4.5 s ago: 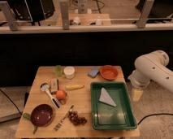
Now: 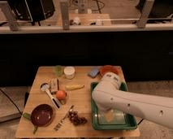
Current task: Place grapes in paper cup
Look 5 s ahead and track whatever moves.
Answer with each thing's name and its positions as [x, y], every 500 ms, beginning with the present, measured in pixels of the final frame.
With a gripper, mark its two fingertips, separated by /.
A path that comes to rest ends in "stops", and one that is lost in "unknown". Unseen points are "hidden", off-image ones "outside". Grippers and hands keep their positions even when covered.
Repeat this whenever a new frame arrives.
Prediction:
robot's right gripper: [107, 119]/[95, 99] [105, 122]/[95, 100] [97, 123]/[90, 101] [90, 124]/[87, 102] [86, 122]/[87, 101] [75, 122]/[81, 102] [69, 123]/[78, 103] [68, 124]/[78, 106] [69, 125]/[79, 109] [72, 122]/[78, 112] [74, 117]/[75, 116]

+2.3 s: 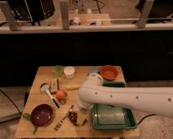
bunch of purple grapes: [77, 118] [77, 118] [77, 118] [77, 118] [77, 118] [77, 118] [77, 118] [77, 117] [78, 113] [78, 110] [78, 107]
robot's right gripper: [79, 122]/[83, 101] [70, 122]/[79, 102] [68, 123]/[78, 105] [69, 125]/[80, 108] [68, 125]/[77, 110] [74, 118]/[77, 114] [75, 117]/[75, 116] [76, 115]/[77, 114] [77, 114]/[78, 113] [78, 112]/[79, 111] [78, 107]/[79, 106]

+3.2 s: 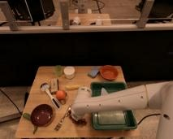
bunch of purple grapes: [77, 118] [78, 115] [78, 112] [78, 109] [78, 106] [78, 102] [79, 99] [79, 96] [79, 93] [79, 89] [79, 86]
robot's right gripper: [75, 117]/[76, 116] [76, 115]/[77, 114] [78, 113]/[78, 112] [78, 110]/[79, 109] [79, 105]/[79, 104] [79, 100]/[79, 99] [79, 94]/[79, 93] [79, 90]/[80, 89] [79, 86]/[79, 85] [79, 83]/[80, 82] [79, 80]/[80, 79]

